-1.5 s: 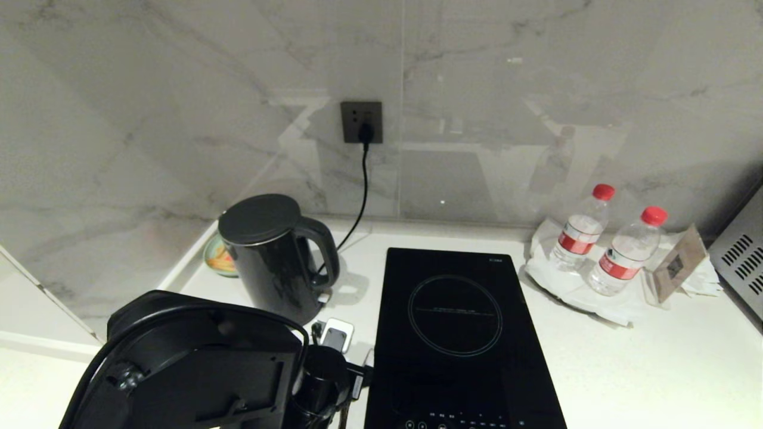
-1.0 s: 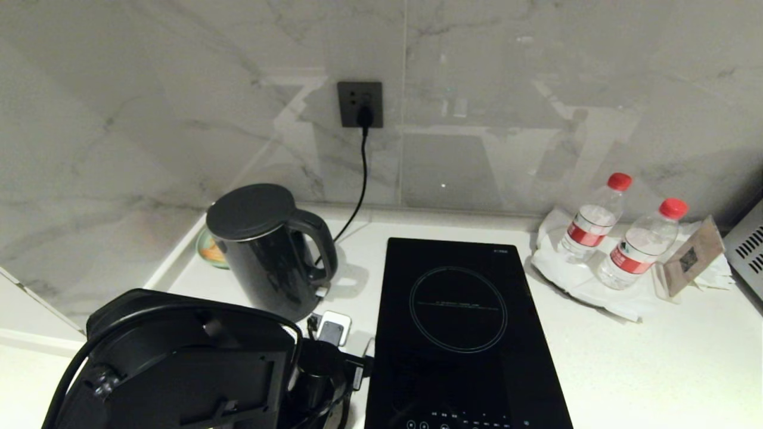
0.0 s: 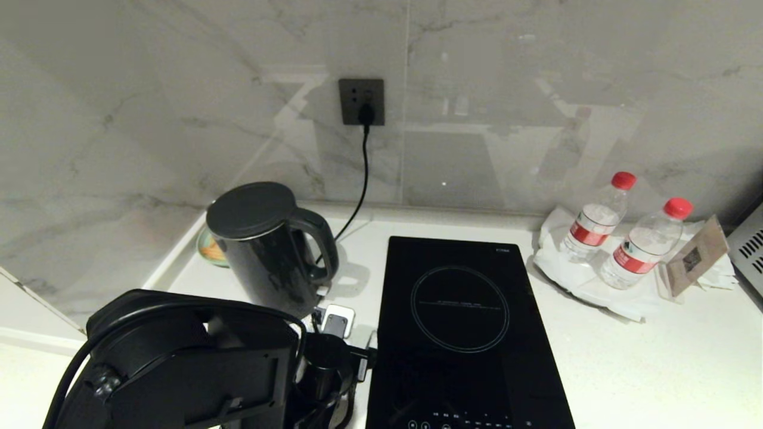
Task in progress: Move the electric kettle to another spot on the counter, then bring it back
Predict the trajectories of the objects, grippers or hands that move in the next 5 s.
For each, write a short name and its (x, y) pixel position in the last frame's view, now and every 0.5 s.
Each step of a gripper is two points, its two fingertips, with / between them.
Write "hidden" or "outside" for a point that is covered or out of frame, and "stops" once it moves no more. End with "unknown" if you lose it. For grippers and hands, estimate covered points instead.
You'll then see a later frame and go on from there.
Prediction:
robot's left gripper: (328, 325)/(380, 339) (331, 311)/(384, 322) (324, 307)/(378, 317) (330, 298)/(384, 307) (331, 285)/(384, 291) (319, 279)/(371, 284) (318, 280)/(370, 285) (319, 283)/(370, 288) (319, 286)/(369, 291) (318, 287)/(370, 293) (319, 297)/(372, 305)

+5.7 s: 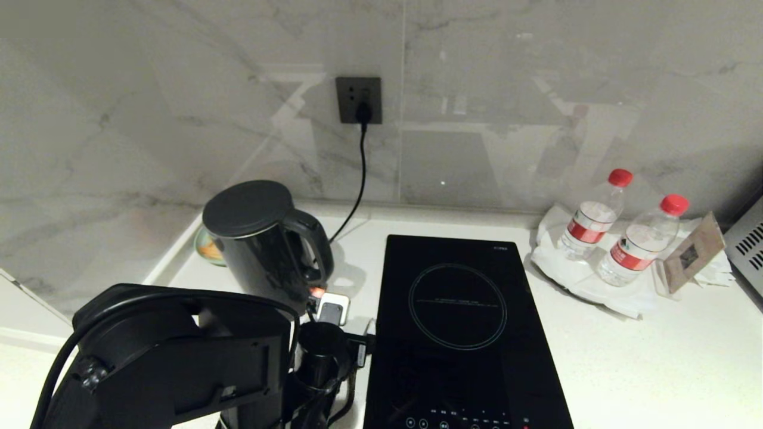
robot's left gripper: (320, 312)/(373, 320) (324, 301)/(377, 307) (323, 299)/(374, 305) (321, 295)/(372, 300) (318, 300)/(370, 306) (303, 326)/(357, 332) (287, 313)/(345, 317) (272, 293)/(334, 295) (275, 278)/(339, 280) (289, 263)/(354, 265) (296, 254)/(361, 255)

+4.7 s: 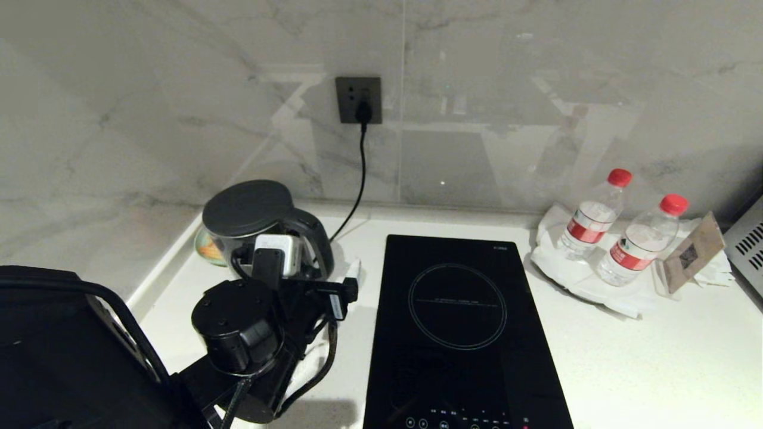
robot's left gripper: (292, 257)/(357, 258) (300, 251)/(363, 253) (304, 240)/(365, 239) (299, 231)/(357, 229) (293, 235)/(351, 232) (292, 243)/(351, 240) (287, 232)/(347, 228) (287, 230)/(346, 225) (302, 231)/(332, 228) (311, 231)/(323, 230) (307, 217)/(319, 216)

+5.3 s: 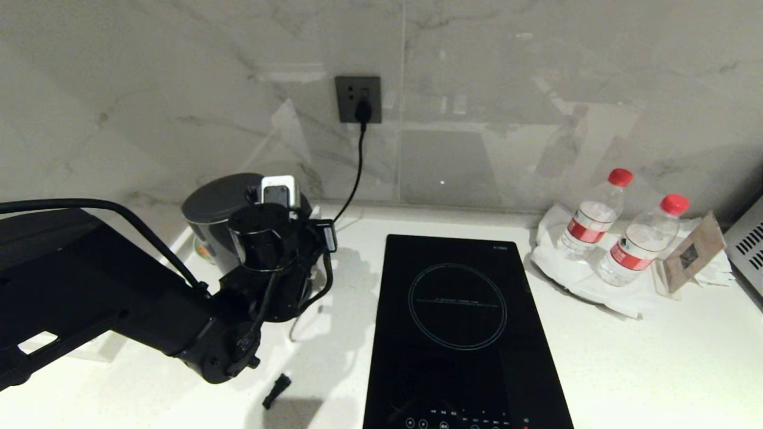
black electric kettle: (249, 242) (241, 239) (233, 240) (221, 244) (215, 247) (215, 247) (215, 248) (211, 264) (199, 300) (179, 337) (170, 343)
robot's left gripper: (304, 207)/(316, 206) (295, 194)/(307, 193) (289, 186)/(302, 185) (279, 194)/(292, 193) (272, 196)/(286, 195) (272, 194)/(286, 193) (272, 197)/(285, 196) (270, 207)/(284, 206) (260, 245)/(274, 244) (237, 285)/(252, 283) (226, 298)/(241, 296)

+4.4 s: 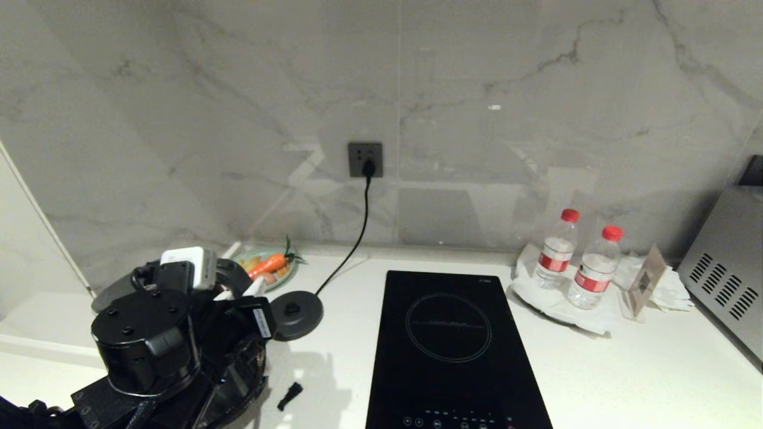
black electric kettle: (181, 336) (171, 342) (162, 347) (151, 353) (138, 357) (136, 356) (133, 355) (131, 354) (123, 349) (110, 337) (117, 331)
robot's left gripper: (242, 279)/(257, 277) (227, 298)/(241, 296) (226, 298)/(240, 295) (211, 293)/(226, 290) (200, 297)/(215, 294) (199, 296)/(214, 293) (196, 294)/(211, 291) (194, 294)/(210, 290) (190, 292)/(205, 288) (162, 270)/(176, 266) (166, 271)/(179, 267)

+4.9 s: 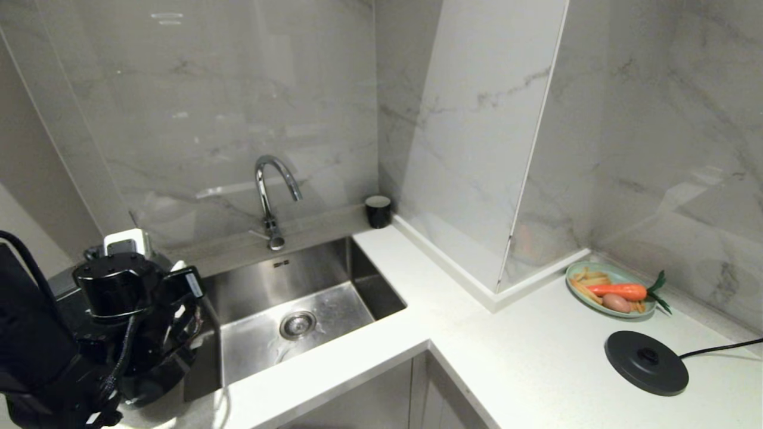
black electric kettle: (117, 330) (119, 334) (121, 337) (123, 340) stops
robot's left gripper: (163, 268)/(177, 264) (171, 286)/(183, 282) (170, 292)/(182, 289) (160, 295)/(190, 287) (151, 313)/(201, 301) (144, 328)/(201, 313) (143, 326)/(204, 311) (149, 320)/(210, 303) (149, 322)/(211, 305) (143, 335)/(208, 319) (139, 350)/(206, 332)

